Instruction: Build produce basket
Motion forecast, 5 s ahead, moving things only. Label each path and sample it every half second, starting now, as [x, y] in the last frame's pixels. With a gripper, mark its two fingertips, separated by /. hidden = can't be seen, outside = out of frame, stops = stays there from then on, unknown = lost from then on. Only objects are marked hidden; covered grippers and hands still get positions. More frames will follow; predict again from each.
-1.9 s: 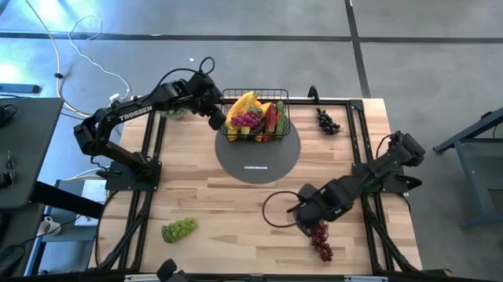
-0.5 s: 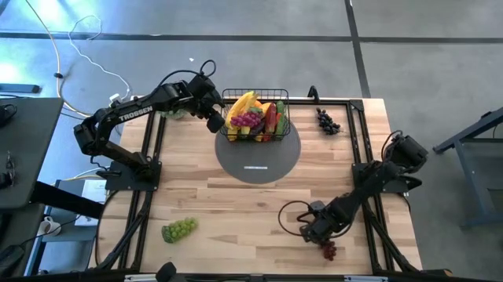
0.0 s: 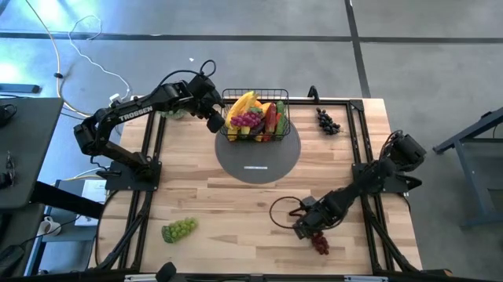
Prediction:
red grape bunch: [317, 237] [290, 211] [268, 175] [263, 141] [266, 116] [268, 111] [268, 117] [268, 122] [268, 124] stops
robot's left gripper: [216, 113]/[221, 120] [216, 113]/[221, 119] [216, 113]/[221, 119] [216, 113]/[221, 119] [214, 117]/[220, 123] [210, 130]/[215, 137] [209, 143]/[214, 149] [193, 162]/[198, 170] [185, 183]/[189, 192] [177, 205]/[181, 215] [175, 222]/[181, 230]
robot's right gripper: [310, 229]/[311, 229] [285, 209]/[285, 209] [264, 178]/[264, 178] [259, 144]/[259, 144] [262, 117]/[262, 117] [266, 108]/[266, 108] [271, 120]/[271, 120] [269, 121]/[269, 118] [268, 119]/[271, 109] [272, 112]/[277, 102] [273, 111]/[277, 101]

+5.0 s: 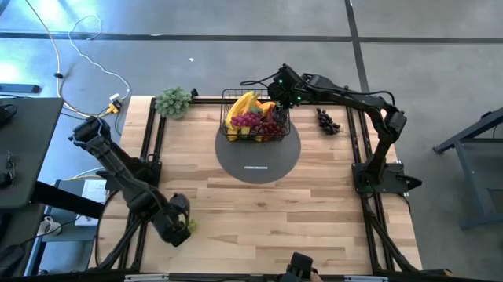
green grape bunch: [178, 230] [178, 230] [177, 231] [177, 231] [188, 218] [204, 192] [221, 156] [229, 129] [231, 121] [237, 125] [238, 126]
robot's left gripper: [175, 222]/[181, 230] [176, 225]/[182, 233] [181, 225]/[186, 234] [184, 229]/[185, 231] [195, 219]/[196, 220] [211, 189]/[212, 189] [224, 153]/[225, 154] [231, 119]/[231, 119] [236, 117]/[236, 118] [238, 121]/[239, 123] [236, 118]/[240, 126]
robot's right gripper: [273, 111]/[277, 101] [273, 111]/[277, 101] [273, 111]/[277, 101] [273, 111]/[277, 101] [275, 105]/[280, 96] [278, 103]/[284, 93] [278, 103]/[285, 95] [279, 103]/[287, 98] [278, 103]/[287, 98] [278, 106]/[287, 102] [280, 107]/[290, 104]

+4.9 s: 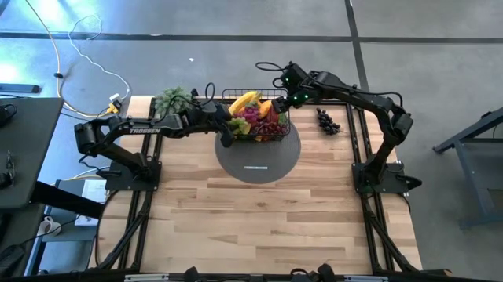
black grape bunch: [328, 122] [328, 122] [328, 122] [328, 122] [328, 122] [329, 124] [329, 126] [319, 125] [303, 114] [286, 104] [270, 99]
robot's left gripper: [237, 119]/[240, 125] [236, 114]/[241, 124] [232, 106]/[238, 115] [229, 85]/[236, 94] [220, 74]/[228, 83] [218, 73]/[227, 81] [218, 73]/[227, 81] [217, 75]/[226, 83] [216, 80]/[224, 88] stops
robot's right gripper: [280, 107]/[289, 104] [282, 109]/[292, 106] [289, 108]/[300, 105] [303, 110]/[313, 105] [315, 119]/[325, 115] [322, 128]/[331, 125] [327, 131]/[329, 131] [318, 127]/[318, 127] [311, 104]/[311, 104] [296, 82]/[296, 82] [275, 97]/[275, 97]

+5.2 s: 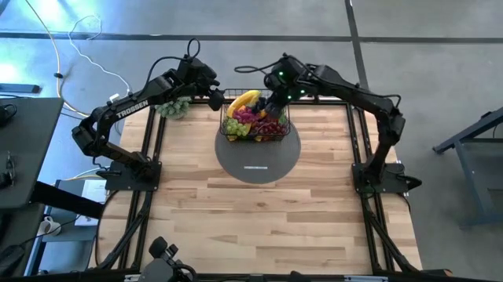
black grape bunch: [264, 106] [266, 117] [270, 119] stops
robot's left gripper: [216, 83]/[224, 92] [216, 84]/[223, 92] [216, 83]/[224, 92] [219, 96]/[225, 105] [220, 114]/[225, 123] [213, 127]/[217, 136] [204, 140]/[206, 147] [200, 141]/[201, 147] [201, 141]/[202, 150] stops
robot's right gripper: [269, 103]/[269, 103] [269, 113]/[269, 113] [271, 113]/[274, 109] [270, 108]/[275, 101] [267, 110]/[271, 104] [264, 103]/[269, 96] [277, 88]/[283, 82] [306, 82]/[313, 76] [323, 95]/[331, 91] [329, 118]/[334, 113] [323, 142]/[325, 136]

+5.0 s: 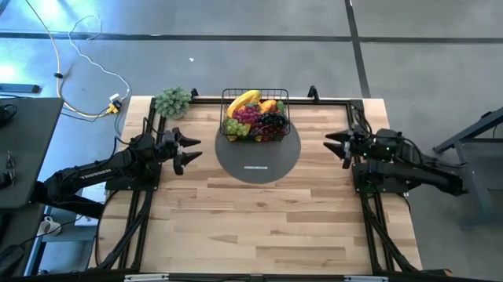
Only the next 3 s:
robot's right gripper: [323, 142]/[325, 136] [318, 153]/[319, 147] stops

